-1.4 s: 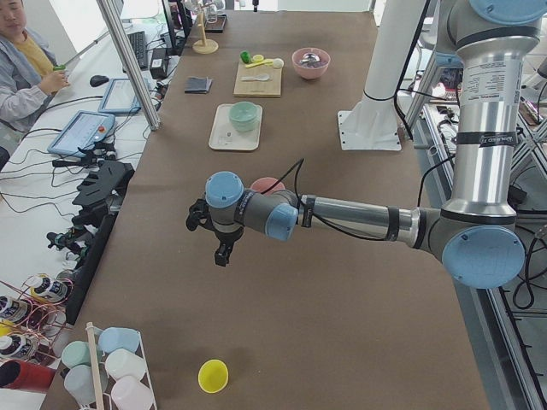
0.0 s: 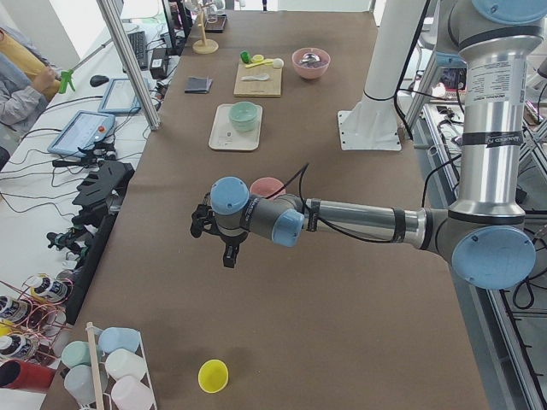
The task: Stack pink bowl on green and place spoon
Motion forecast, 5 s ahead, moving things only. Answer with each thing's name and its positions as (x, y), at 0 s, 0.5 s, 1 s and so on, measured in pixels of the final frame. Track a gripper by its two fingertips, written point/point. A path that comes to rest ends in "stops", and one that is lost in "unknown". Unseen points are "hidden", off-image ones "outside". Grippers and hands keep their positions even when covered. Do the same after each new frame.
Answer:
small pink bowl: (268, 193) (268, 193) (268, 193) (268, 193) (268, 193) hidden (268, 193) (263, 183) (258, 168) (252, 150) (243, 112)
robot's left gripper: (233, 261)/(239, 233) (232, 261)/(239, 233) (232, 259)/(238, 231) (231, 257)/(238, 230) (231, 255)/(238, 228) (234, 239)/(239, 214) (246, 209)/(250, 190) (260, 207)/(263, 194) (263, 202)/(263, 201) (251, 164)/(251, 163) (242, 118)/(242, 117)
robot's right gripper: (266, 11)/(265, 4) (268, 11)/(267, 4) (268, 12)/(268, 5) (268, 12)/(268, 6) (268, 12)/(267, 6) (265, 18)/(263, 12) (260, 30)/(259, 24) (258, 33)/(257, 27) (257, 33)/(256, 27) (253, 44)/(253, 37) (252, 65)/(252, 58)

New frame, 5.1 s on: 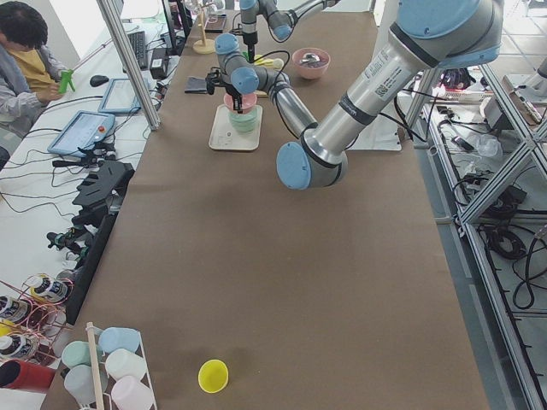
robot's left gripper: (241, 113)/(241, 112) (243, 111)/(243, 111) (245, 113)/(245, 112) (244, 119)/(246, 107) (245, 121)/(248, 105) (245, 123)/(248, 107) (242, 131)/(245, 112) (242, 135)/(243, 116) (242, 137)/(243, 119) (232, 168)/(237, 149) (232, 242)/(244, 221)
robot's right gripper: (252, 68)/(252, 60) (253, 72)/(253, 64) (254, 74)/(254, 66) (254, 78)/(254, 69) (253, 78)/(254, 75) (250, 79)/(250, 77) (241, 87)/(241, 86) (233, 99)/(234, 98) (235, 102)/(237, 99) (238, 63)/(240, 57) (248, 30)/(247, 23)

